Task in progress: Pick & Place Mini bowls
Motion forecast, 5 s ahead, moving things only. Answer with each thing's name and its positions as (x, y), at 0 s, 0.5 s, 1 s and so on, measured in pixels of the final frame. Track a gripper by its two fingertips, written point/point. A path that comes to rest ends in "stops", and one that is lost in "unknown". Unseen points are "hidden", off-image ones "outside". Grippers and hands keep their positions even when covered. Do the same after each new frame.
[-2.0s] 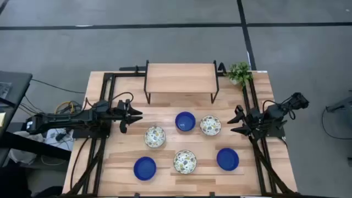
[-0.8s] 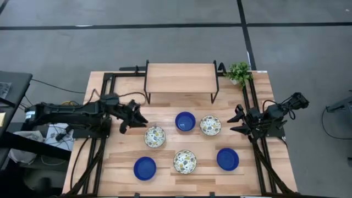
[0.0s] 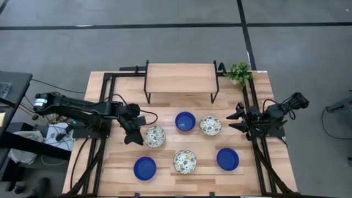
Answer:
robot's left gripper: (143, 143)/(143, 145) (149, 136)/(150, 139) (153, 124)/(153, 128) (148, 121)/(151, 124) (149, 121)/(151, 124) (147, 123)/(149, 125) (145, 124)/(150, 128) (144, 129)/(149, 133) (145, 131)/(149, 134) (148, 132)/(150, 134) (149, 132)/(150, 132)

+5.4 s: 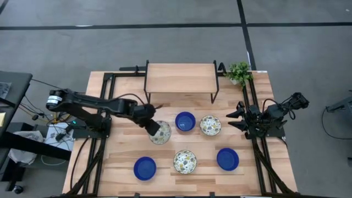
floral patterned bowl: (160, 133) (163, 109) (165, 85) (168, 61) (166, 68) (164, 69) (163, 71) stops
robot's left gripper: (155, 127)/(155, 127) (165, 124)/(166, 124) (172, 96)/(172, 96) (160, 57)/(160, 57) (158, 67)/(158, 67) (154, 72)/(155, 72) (153, 71)/(154, 71) (153, 75)/(153, 75) (154, 73)/(155, 73) (154, 72)/(157, 72) (151, 69)/(157, 70)

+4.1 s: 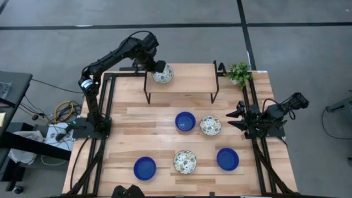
robot's left gripper: (154, 73)/(155, 73) (154, 72)/(157, 72) (150, 68)/(156, 69) (153, 73)/(156, 77) (162, 99)/(163, 104) (169, 133)/(166, 138) (170, 147)/(167, 150) (175, 161)/(171, 164) (174, 169)/(171, 171) (177, 169)/(174, 171) (178, 170)/(174, 172)

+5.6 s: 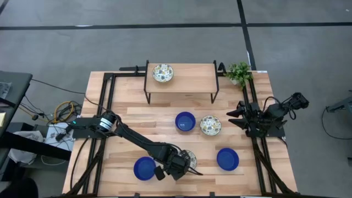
yellow floral patterned bowl: (185, 162) (188, 162) (187, 157) (186, 152) (184, 146) (181, 142) (182, 141) (175, 140) (155, 131) (143, 115) (145, 99)
robot's left gripper: (178, 169)/(175, 171) (179, 169)/(179, 170) (179, 166)/(179, 167) (180, 166)/(180, 166) (177, 157)/(177, 157) (175, 151)/(175, 151) (176, 149)/(176, 149) (174, 150)/(174, 150) (152, 141)/(152, 141) (140, 127)/(140, 127) (142, 110)/(142, 110)

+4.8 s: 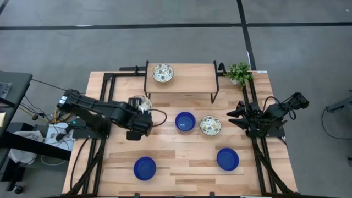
yellow floral patterned bowl: (140, 106) (151, 88) (162, 71) (164, 67) (163, 67) (163, 68) (163, 70) (162, 71) stops
robot's left gripper: (140, 117)/(140, 117) (144, 98)/(144, 98) (161, 83)/(161, 83) (164, 73)/(164, 73) (164, 74)/(164, 75) (164, 76)/(164, 76) (164, 78)/(164, 78) (164, 80)/(164, 80) (164, 81)/(164, 82) (164, 79)/(164, 83) (163, 74)/(164, 82)

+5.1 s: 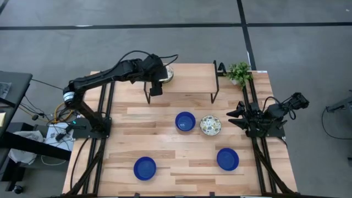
robot's left gripper: (163, 73)/(164, 81) (164, 71)/(165, 78) (166, 73)/(167, 80) (164, 68)/(166, 75) (160, 74)/(163, 82) (155, 91)/(156, 99) (149, 98)/(150, 105) (139, 102)/(140, 109) stops
robot's right gripper: (228, 120)/(227, 115) (228, 120)/(227, 115) (228, 120)/(227, 115) (228, 120)/(227, 115) (228, 120)/(227, 115) (229, 119)/(227, 114) (229, 117)/(227, 112) (222, 125)/(221, 118) (221, 135)/(220, 128) (220, 138)/(218, 132) (217, 136)/(214, 130)

